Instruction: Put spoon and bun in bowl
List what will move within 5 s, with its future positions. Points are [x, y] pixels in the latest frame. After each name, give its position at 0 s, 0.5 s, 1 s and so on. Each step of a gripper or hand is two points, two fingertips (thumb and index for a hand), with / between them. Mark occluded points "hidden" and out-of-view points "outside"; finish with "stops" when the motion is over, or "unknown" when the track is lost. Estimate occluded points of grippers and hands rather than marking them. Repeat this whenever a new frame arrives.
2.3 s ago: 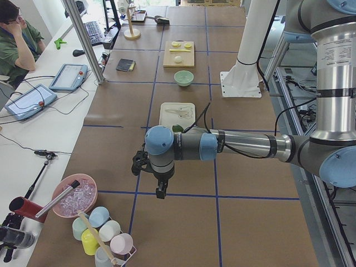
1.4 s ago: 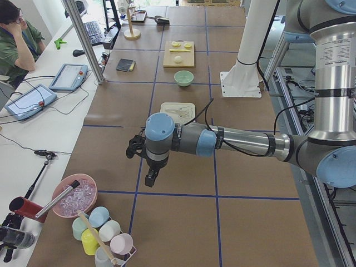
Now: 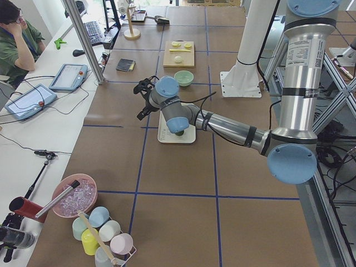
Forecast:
white spoon: hidden [177, 112] [177, 112] [177, 112] [177, 112] [177, 112] [177, 99] [176, 82] [177, 81] [179, 81] [180, 81]
left black gripper: [139, 119]/[141, 116] [154, 119]/[155, 116] [162, 118]/[163, 115] [166, 116]/[167, 114] [170, 115]/[171, 113] [172, 113]/[173, 111] [172, 100]/[173, 99] [172, 86]/[173, 83] [174, 84]/[175, 81] [176, 84]/[177, 81] [173, 87]/[174, 84]

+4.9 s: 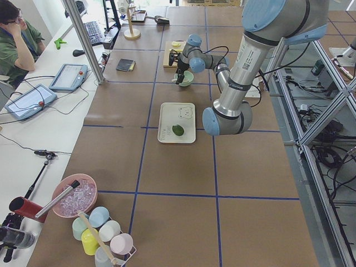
white round bun: hidden hidden [178, 59] [178, 59] [178, 59] [178, 59] [178, 60] [178, 65] [178, 69] [181, 74] [185, 77]
left black gripper: [177, 84]/[179, 81] [152, 107]/[151, 102] [129, 130]/[127, 124] [141, 156]/[140, 151] [152, 183]/[153, 178] [159, 200]/[161, 195] [158, 198]/[160, 194] stops
right black gripper: outside outside outside outside outside [179, 55]/[177, 51] [182, 62]/[180, 58] [181, 65]/[181, 61] [181, 67]/[181, 64] [182, 67]/[182, 62] [179, 58]/[176, 52]
human hand on the left: [6, 25]/[9, 19] [6, 25]/[9, 19] [6, 25]/[9, 19] [5, 25]/[9, 20] [5, 25]/[9, 20] [5, 26]/[8, 20] [5, 26]/[8, 21] outside outside outside [1, 34]/[1, 29]

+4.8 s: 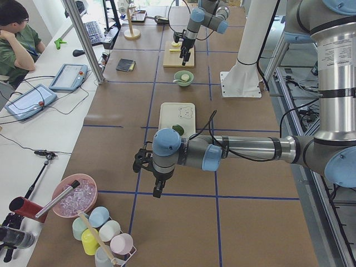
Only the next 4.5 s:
right black gripper: [184, 65]/[181, 60] [172, 48]/[170, 43] [161, 30]/[158, 26] outside outside outside outside outside outside outside
human hand on the left: [1, 34]/[1, 30] [1, 32]/[1, 28] [1, 30]/[1, 26] [2, 28]/[1, 23] [3, 27]/[2, 21] [4, 27]/[2, 21] [5, 28]/[1, 21] [4, 28]/[1, 20] [5, 27]/[1, 20] [7, 28]/[3, 20]

